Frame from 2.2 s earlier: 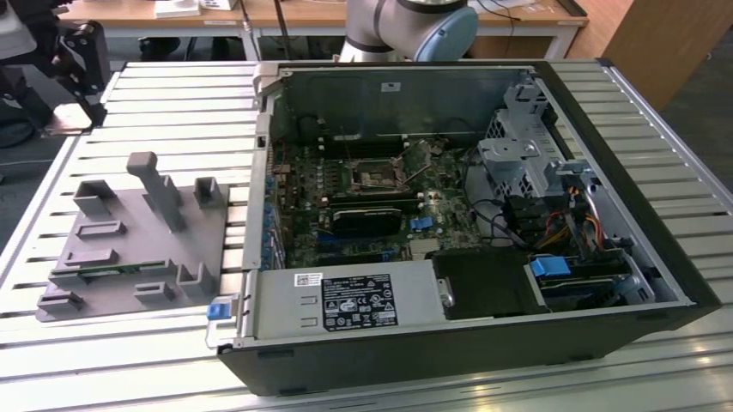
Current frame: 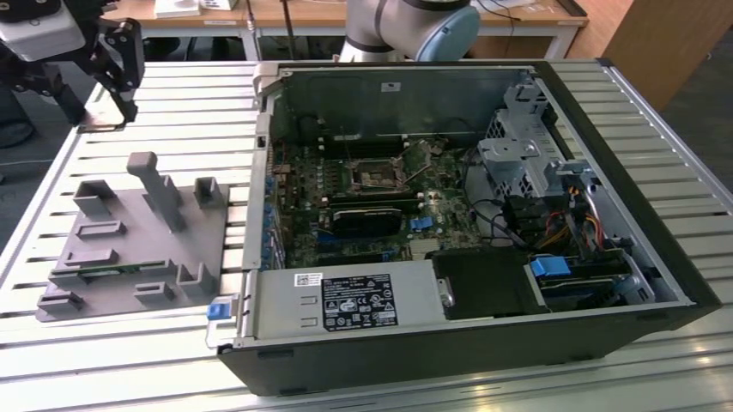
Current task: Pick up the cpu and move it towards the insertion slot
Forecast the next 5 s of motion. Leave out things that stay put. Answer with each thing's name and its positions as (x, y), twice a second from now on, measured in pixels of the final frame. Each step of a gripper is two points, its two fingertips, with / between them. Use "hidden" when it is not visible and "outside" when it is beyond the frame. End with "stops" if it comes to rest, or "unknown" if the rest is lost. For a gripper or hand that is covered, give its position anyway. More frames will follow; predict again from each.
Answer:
square silver CPU: (102, 116) (108, 116) (114, 116) (120, 116) (127, 116) (134, 116) (141, 115) (149, 115) (156, 114) (163, 113) (171, 113)
gripper: (128, 115)/(83, 117) (133, 114)/(88, 116) (138, 114)/(93, 116) (144, 114)/(99, 116) (151, 113)/(107, 115) (159, 113)/(114, 115) (166, 113)/(122, 114) (174, 112)/(130, 114) (181, 112)/(137, 114) (188, 111)/(145, 113) (195, 111)/(152, 113)

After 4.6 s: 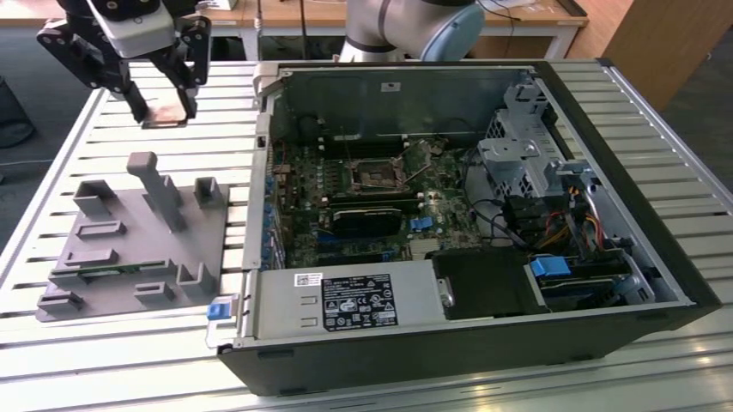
square silver CPU: (165, 113) (173, 112) (181, 111) (188, 111) (196, 110) (202, 109) (208, 109) (216, 108) (226, 107) (234, 105) (243, 103)
gripper: (189, 111)/(146, 113) (197, 111)/(154, 113) (204, 111)/(161, 113) (211, 110)/(169, 112) (219, 110)/(176, 112) (226, 110)/(183, 112) (232, 110)/(190, 111) (240, 109)/(198, 111) (248, 107)/(206, 109) (257, 105)/(216, 107) (266, 103)/(225, 105)

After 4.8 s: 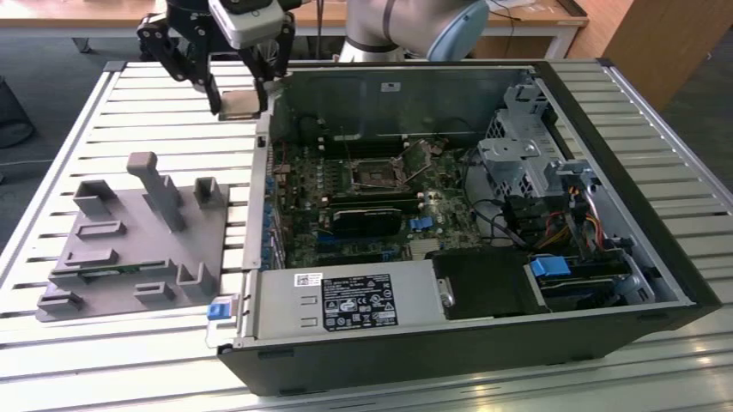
square silver CPU: (239, 104) (248, 102) (257, 100) (266, 97) (274, 96) (280, 94) (286, 93) (291, 91) (297, 89) (302, 87) (308, 84)
gripper: (262, 104)/(221, 106) (271, 102)/(230, 104) (279, 101)/(239, 102) (287, 99)/(247, 100) (294, 97)/(255, 99) (300, 96)/(261, 97) (306, 94)/(267, 95) (311, 92)/(272, 93) (316, 89)/(278, 91) (321, 87)/(283, 88) (327, 85)/(289, 86)

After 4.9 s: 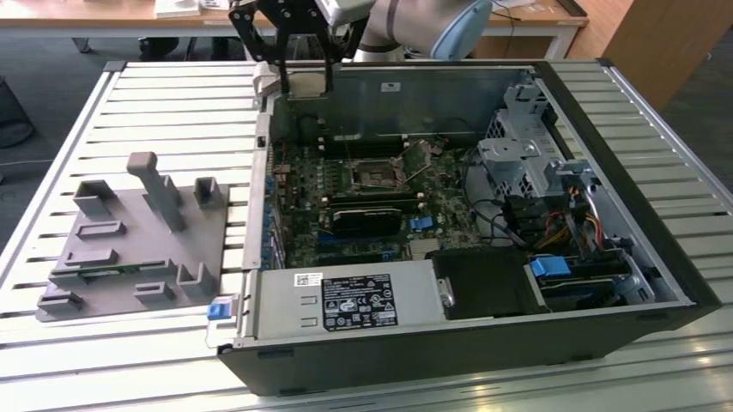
square silver CPU: (307, 85) (312, 83) (318, 82) (323, 80) (328, 78) (335, 78) (343, 78) (353, 78) (362, 78) (371, 78) (380, 78)
gripper: (326, 85)/(288, 87) (331, 84)/(294, 85) (337, 82)/(300, 84) (342, 81)/(305, 82) (346, 79)/(310, 80) (351, 78)/(315, 79) (361, 78)/(325, 79) (370, 79)/(335, 80) (380, 79)/(345, 80) (389, 80)/(354, 80) (397, 80)/(362, 81)

